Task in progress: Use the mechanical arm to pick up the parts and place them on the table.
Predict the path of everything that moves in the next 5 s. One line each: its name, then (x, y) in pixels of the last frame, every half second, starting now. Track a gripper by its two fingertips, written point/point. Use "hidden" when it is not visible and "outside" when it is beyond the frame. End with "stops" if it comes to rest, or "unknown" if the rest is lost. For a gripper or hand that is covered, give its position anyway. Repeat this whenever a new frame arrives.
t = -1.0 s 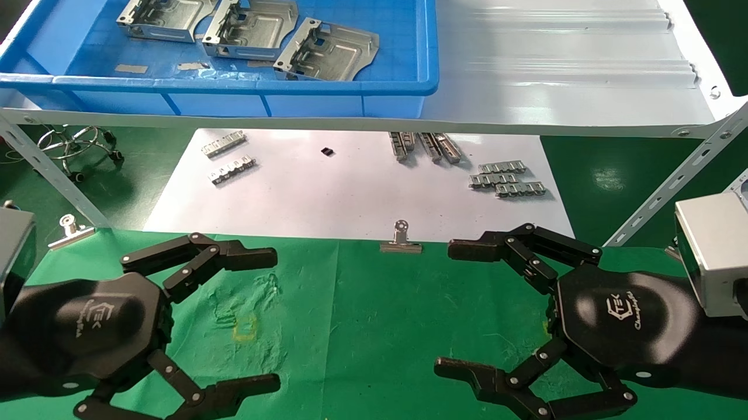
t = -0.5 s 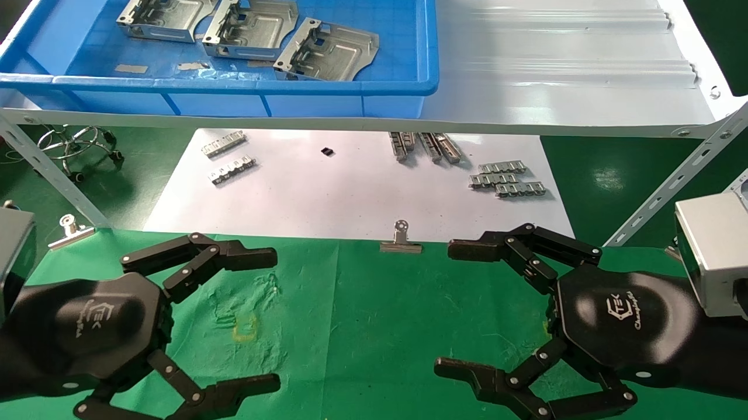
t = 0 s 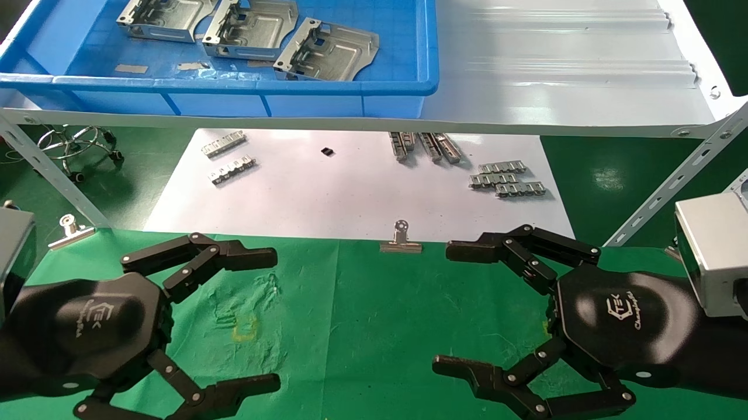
silver metal bracket: (250, 28) (250, 28) (250, 28) (250, 28) (250, 28) (250, 28) (249, 28) (246, 30) (231, 1) (220, 0) (256, 82)
robot's left gripper: (252, 385)/(255, 283) (280, 259)/(264, 188) (285, 88)/(251, 49) (267, 32)/(229, 7) (245, 25)/(203, 3) (243, 32)/(204, 12) (239, 35)/(213, 22) (228, 29)/(218, 23) outside outside (230, 46)/(227, 35)
robot's right gripper: (404, 370)/(413, 260) (396, 356)/(405, 268) (389, 328)/(393, 288) (388, 312)/(389, 302) stops

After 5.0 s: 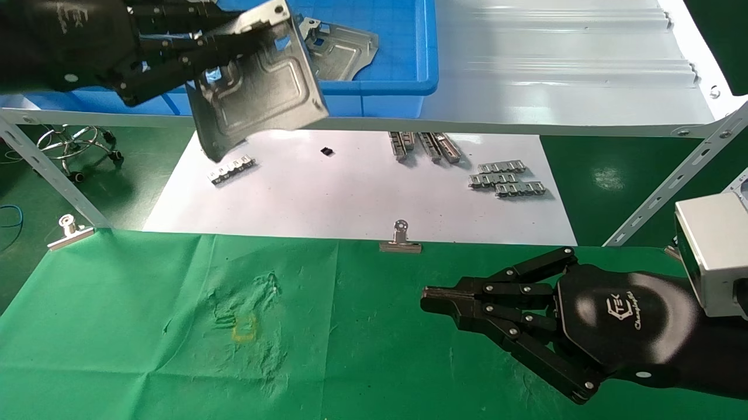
silver metal bracket: (256, 82) (236, 240) (222, 367) (231, 356) (233, 338) (237, 334) stops
robot's left gripper: (230, 46)/(227, 35) (230, 207)/(230, 197) (228, 328)/(230, 319) (233, 335)/(234, 327) (239, 322)/(240, 315) (240, 316)/(241, 309) (239, 317)/(242, 298) (246, 324)/(247, 280) (259, 328)/(257, 267) (264, 333)/(261, 262) (260, 354)/(259, 269)
robot's right gripper: (388, 310)/(389, 304) (388, 310)/(389, 304) (388, 310)/(389, 304) (388, 310)/(389, 304) (388, 310)/(389, 304) (388, 310)/(389, 304) (388, 310)/(389, 304) (388, 310)/(389, 304) (388, 317)/(390, 298) (391, 341)/(398, 278) (401, 364)/(410, 263)

